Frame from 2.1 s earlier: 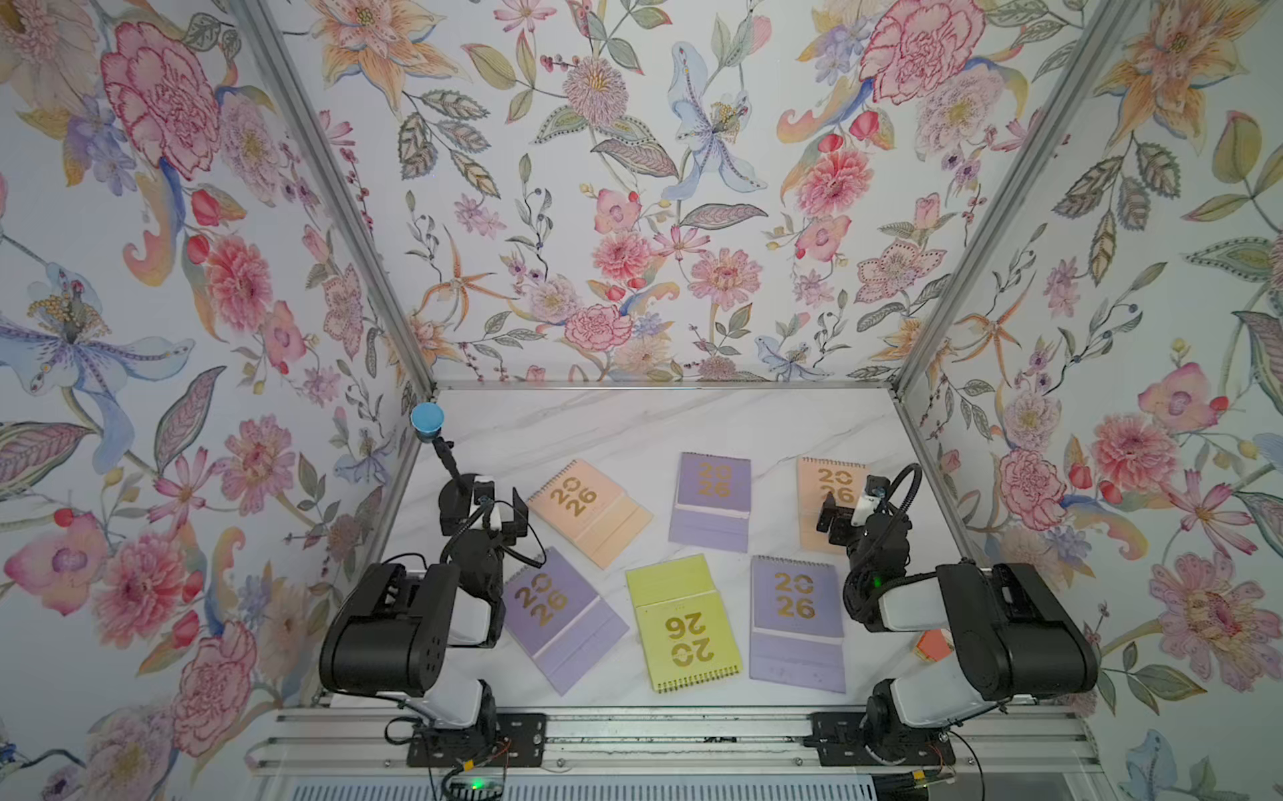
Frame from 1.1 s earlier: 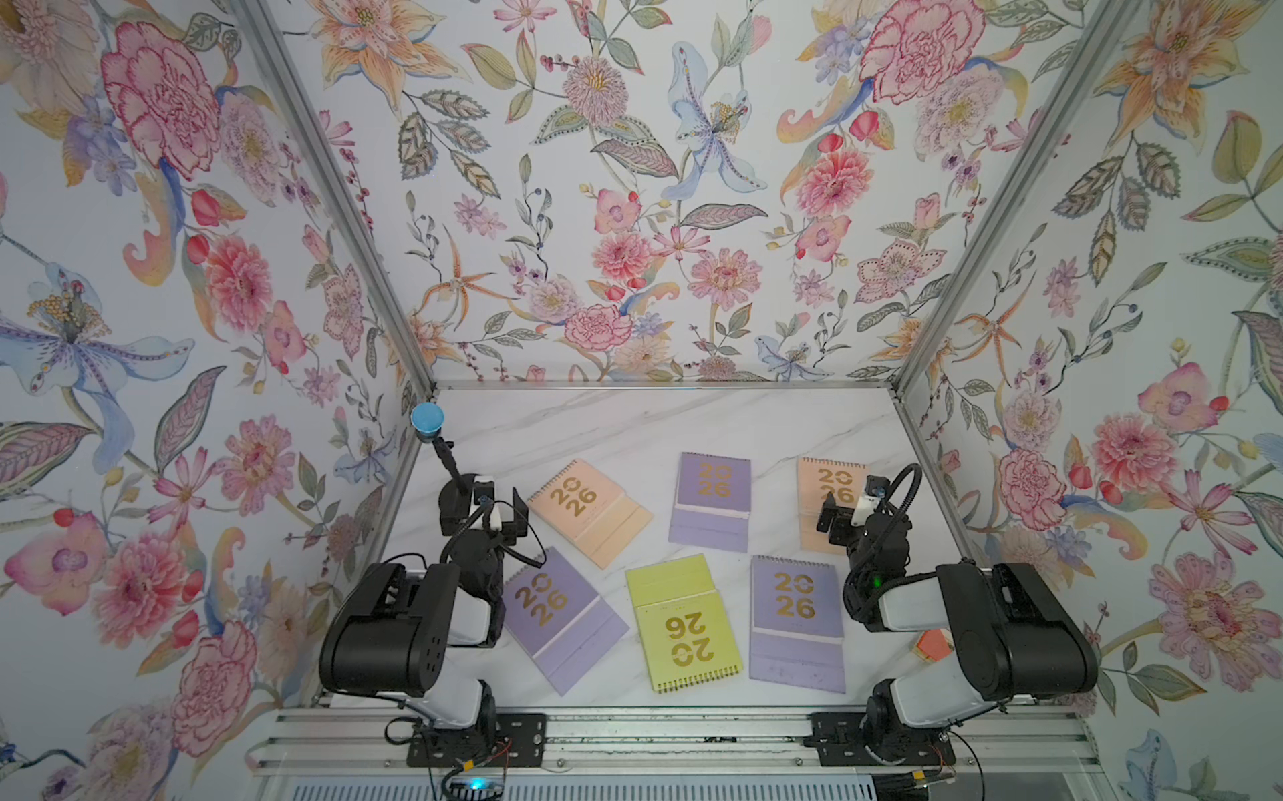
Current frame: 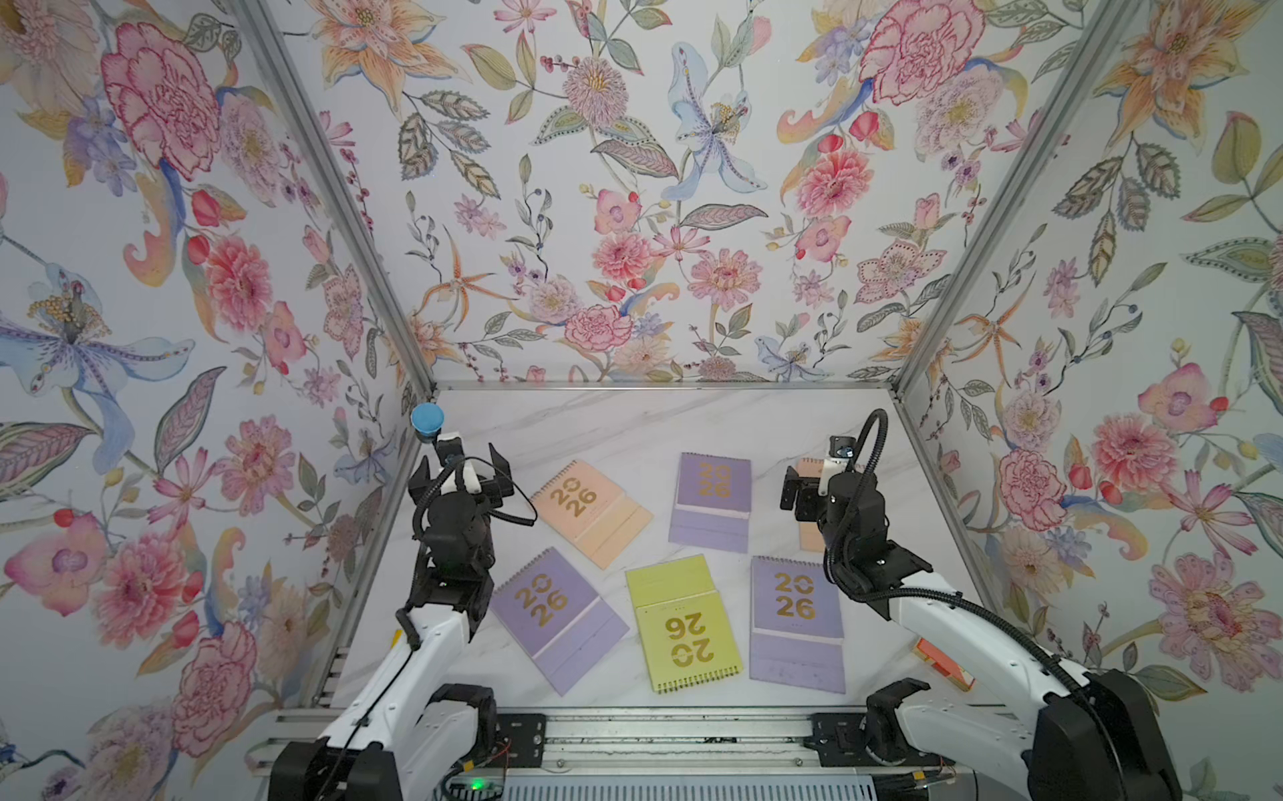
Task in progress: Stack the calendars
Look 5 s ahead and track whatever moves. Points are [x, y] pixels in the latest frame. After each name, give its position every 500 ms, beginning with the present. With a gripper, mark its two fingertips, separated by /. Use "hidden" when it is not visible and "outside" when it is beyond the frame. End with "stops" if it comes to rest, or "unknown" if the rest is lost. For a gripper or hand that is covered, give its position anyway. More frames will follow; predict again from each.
yellow-green 2026 calendar: [684, 625] [684, 625] [684, 625] [684, 625] [684, 625] [684, 625] [685, 625] [685, 625] [686, 620] [701, 589] [736, 539]
robot's left gripper: [430, 458]/[490, 447] [474, 507]/[519, 496] [555, 547]/[576, 541] [608, 571]/[610, 570] [623, 587]/[623, 587] [624, 601]/[625, 601] [633, 597]/[634, 597] [639, 596]/[639, 596] [640, 597]/[640, 596] [622, 556]/[637, 547] [613, 505]/[632, 493]
robot's right gripper: [792, 469]/[847, 471] [735, 559]/[784, 564] [713, 602]/[759, 605] [700, 607]/[743, 612] [689, 607]/[730, 613] [684, 605]/[724, 611] [691, 604]/[721, 612] [701, 603]/[721, 611] [707, 604]/[710, 605] [728, 571]/[729, 573] [766, 535]/[767, 537]

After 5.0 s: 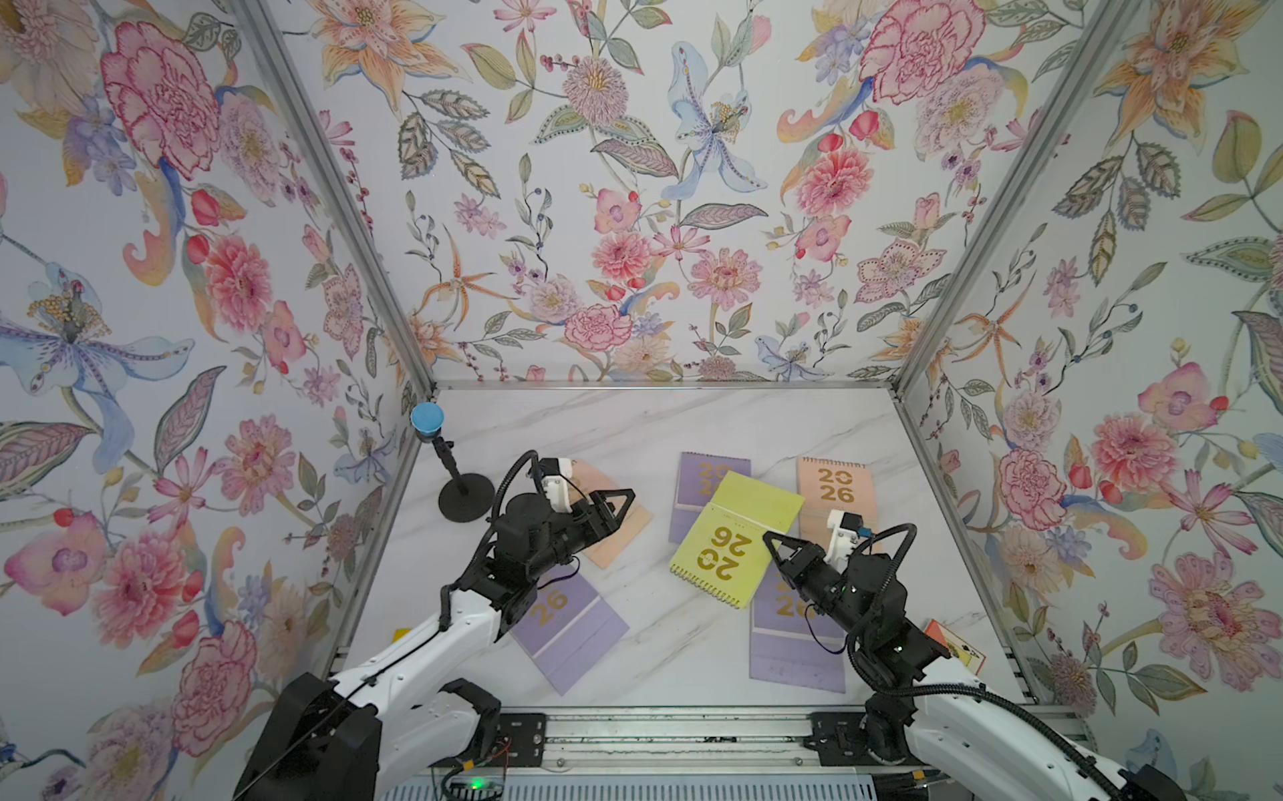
yellow-green 2026 calendar: [736, 539] [752, 501] [750, 477] [740, 461] [728, 461] [728, 463] [696, 423] [664, 477] [660, 477] [662, 489] [663, 494]
robot's left gripper: [613, 505]/[632, 493] [642, 492]/[657, 480] [667, 491]/[675, 478] [680, 489]/[685, 477] [690, 480]/[691, 476] [688, 480]/[689, 478] [669, 428]/[673, 428] [647, 471]/[652, 474] [642, 469]/[646, 474] [649, 483]/[653, 488] [648, 487]/[652, 492]
robot's right gripper: [766, 535]/[767, 537] [780, 508]/[781, 511] [779, 483]/[778, 486] [770, 471]/[770, 473] [758, 471]/[757, 473] [773, 466]/[767, 485] [827, 468]/[854, 481] [735, 486]/[765, 447] [690, 488]/[705, 441] [672, 477]/[679, 437] [667, 477]/[669, 457]

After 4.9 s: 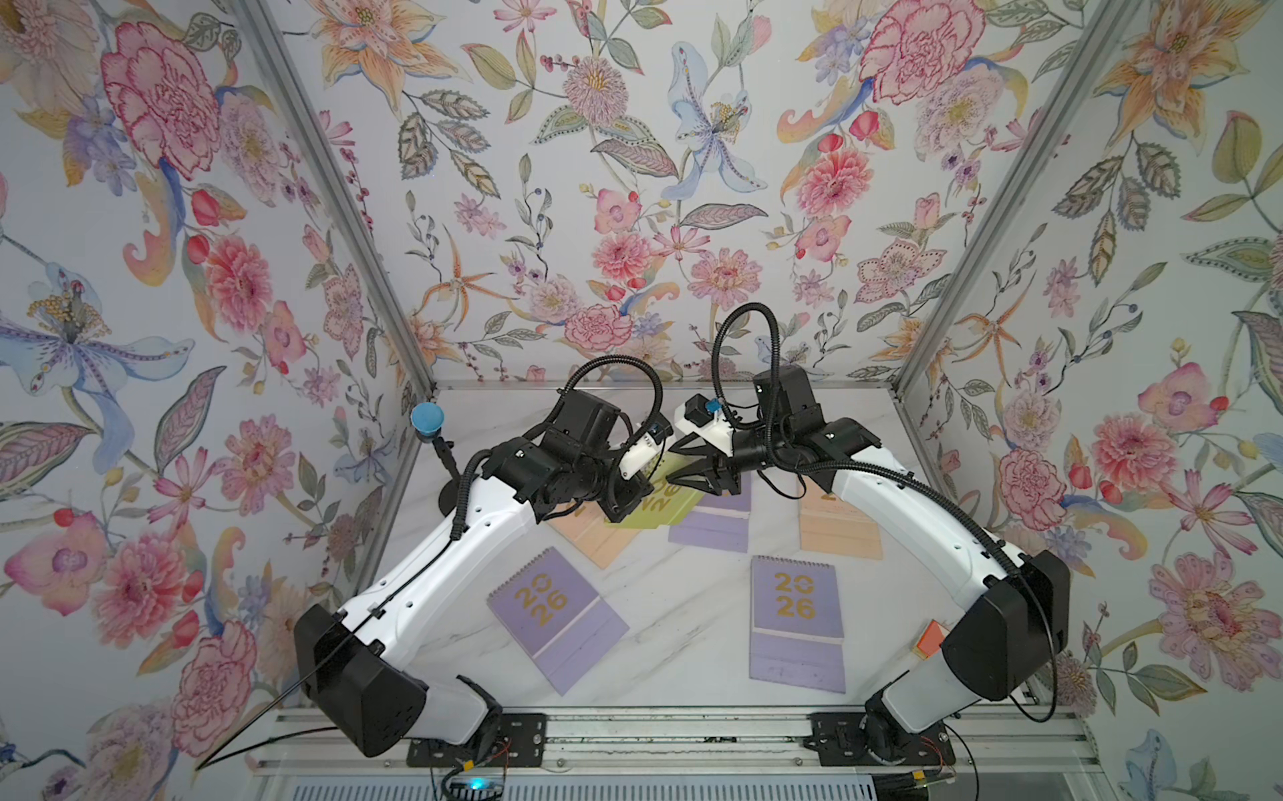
yellow-green 2026 calendar: [662, 491] [670, 507] [677, 516] [684, 536] [686, 573] [688, 607] [684, 610] stops
robot's left gripper: [648, 485]/[652, 490] [643, 484]/[653, 498] [636, 467]/[658, 496] [613, 444]/[643, 468] [597, 483]/[627, 489] [599, 525]/[626, 524] [599, 545]/[624, 541] [598, 551]/[623, 547] [598, 552]/[623, 547] [600, 552]/[624, 547] [626, 514]/[640, 510]
robot's right gripper: [667, 480]/[670, 454] [667, 480]/[667, 471] [670, 487]/[670, 485] [697, 491]/[698, 490] [713, 527]/[714, 527] [718, 559]/[719, 560] [712, 563]/[713, 564] [711, 570]/[716, 573] [710, 570]/[722, 577] [716, 550]/[736, 561] [748, 513]/[773, 531]

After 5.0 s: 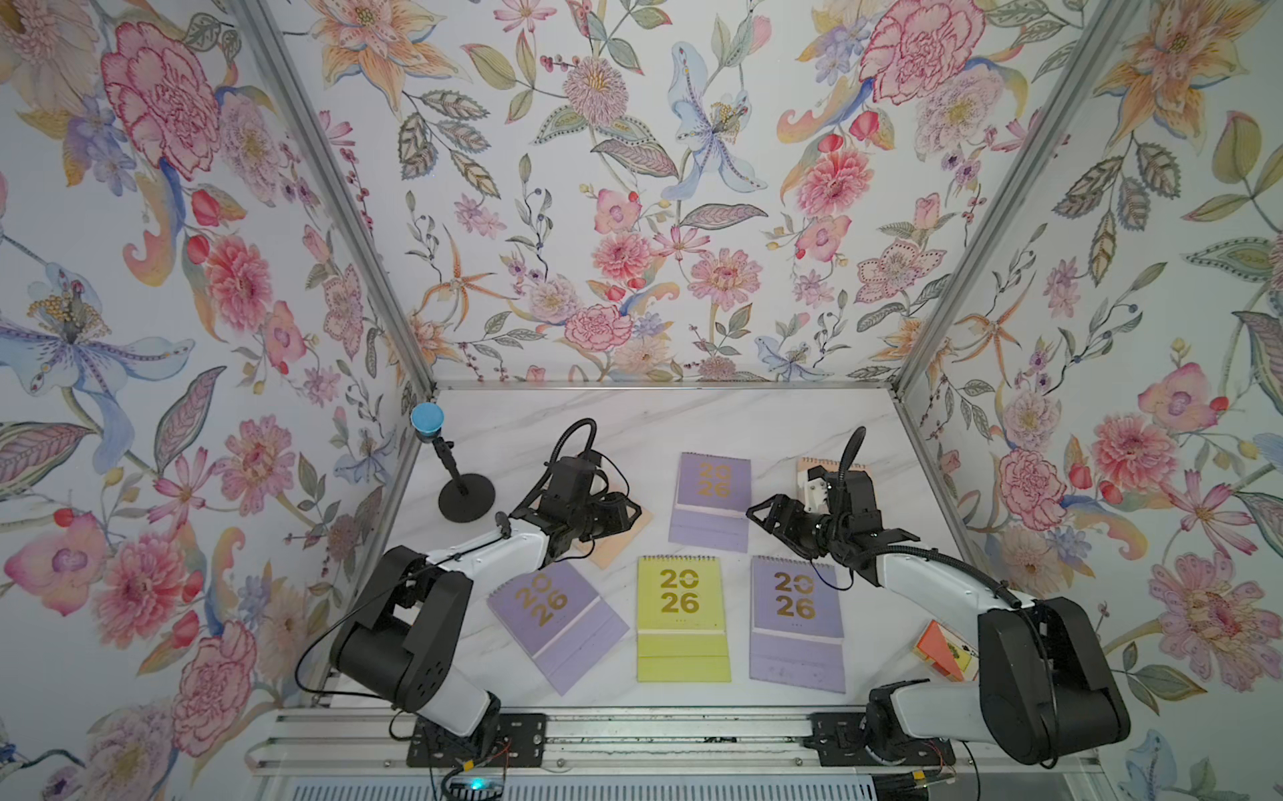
purple 2026 calendar: [712, 501] [712, 501] [712, 501] [712, 501] [710, 495] [708, 486] [711, 485] [715, 486] [719, 480] [710, 475] [705, 473]
robot's left gripper: [626, 514]/[640, 510] [656, 488]/[657, 488] [665, 492]/[665, 492] [673, 497]/[674, 497] [671, 488]/[671, 488] [673, 488]/[674, 487] [675, 490]/[675, 490] [670, 471]/[681, 464] [671, 461]/[688, 447] [673, 456]/[689, 443] [679, 451]/[682, 447]
robot's right gripper: [748, 513]/[773, 531] [742, 496]/[768, 517] [733, 497]/[759, 518] [728, 496]/[752, 517] [722, 487]/[738, 511] [718, 471]/[723, 488] [723, 486]/[728, 495] [731, 488]/[732, 490] [738, 485]/[739, 487] [731, 477]/[732, 480] [726, 474]/[726, 482]

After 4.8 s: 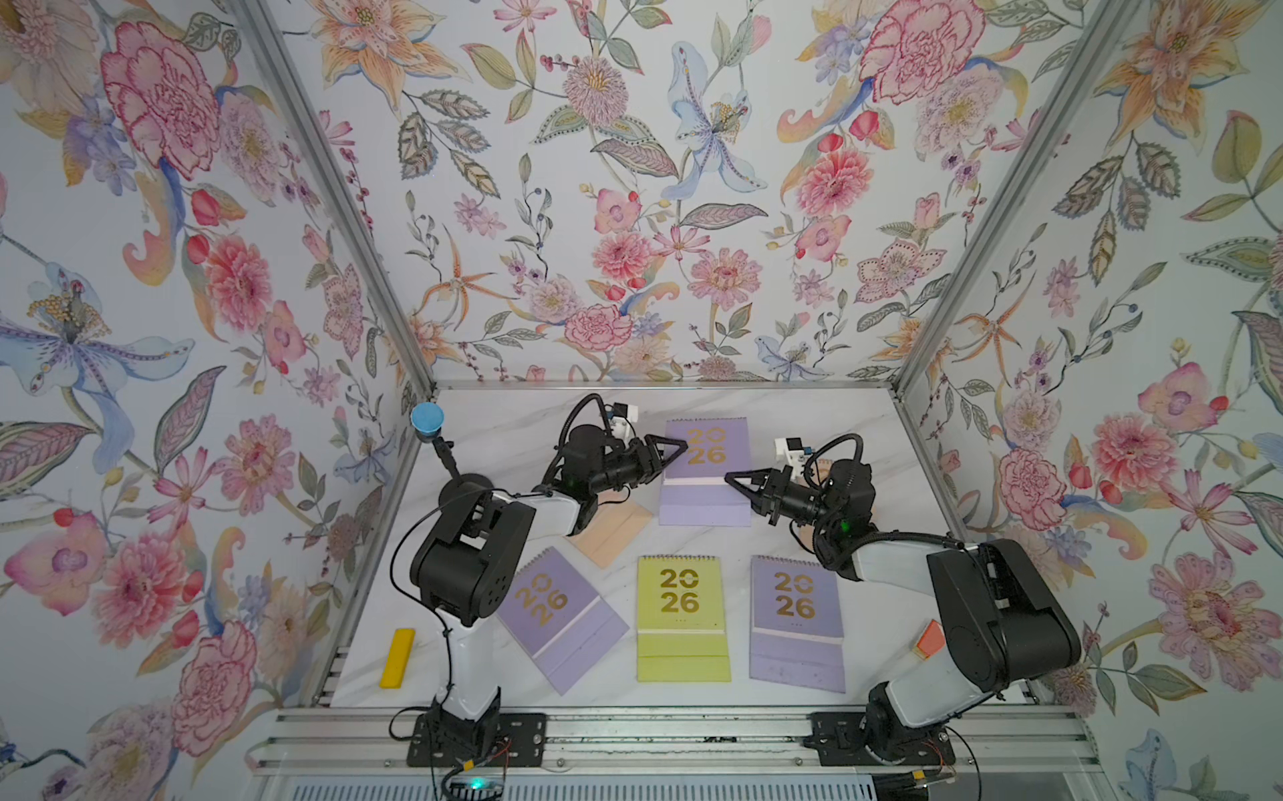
purple 2026 calendar: [704, 473] [707, 473] [703, 473] [700, 476] [697, 483] [695, 495] [695, 553] [692, 587] [688, 607] stops
robot's left gripper: [677, 453]/[685, 444] [680, 447]/[682, 445] [676, 446]/[678, 444] [675, 450]/[676, 447] [669, 450]/[670, 448] [652, 464]/[660, 450] [628, 496]/[642, 483] [621, 550]/[637, 539] [623, 573]/[640, 559] stops
robot's right gripper: [726, 477]/[726, 479] [734, 468]/[735, 486] [765, 465]/[771, 486] [741, 460]/[746, 479] [725, 462]/[726, 466] [728, 477]/[728, 479] [725, 539]/[725, 541] [727, 580]/[728, 582] [715, 584]/[716, 585] stops

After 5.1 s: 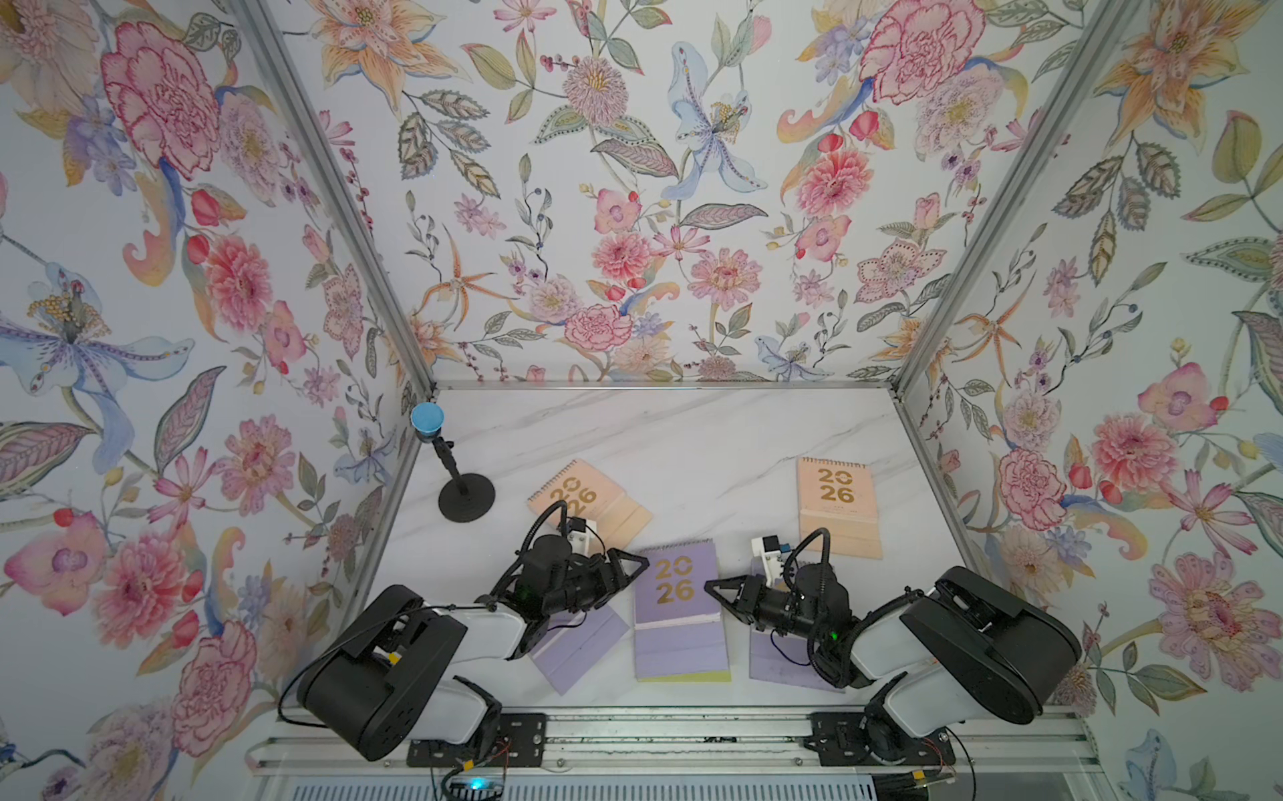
robot's left gripper: [630, 578]/[648, 563] [633, 583]/[652, 567] [636, 583]/[655, 568] [636, 584]/[655, 568] [638, 579]/[658, 563] [636, 569]/[660, 554] [647, 533]/[679, 526] [723, 547]/[746, 550] [756, 565]/[757, 565] stops
robot's right gripper: [706, 586]/[708, 587] [706, 585]/[709, 588] [711, 582]/[717, 590] [720, 573]/[730, 584] [743, 567]/[756, 582] [795, 567]/[812, 592] [819, 571]/[845, 602] [824, 576]/[850, 609] [820, 582]/[846, 615] [815, 584]/[842, 617] [812, 579]/[835, 610]

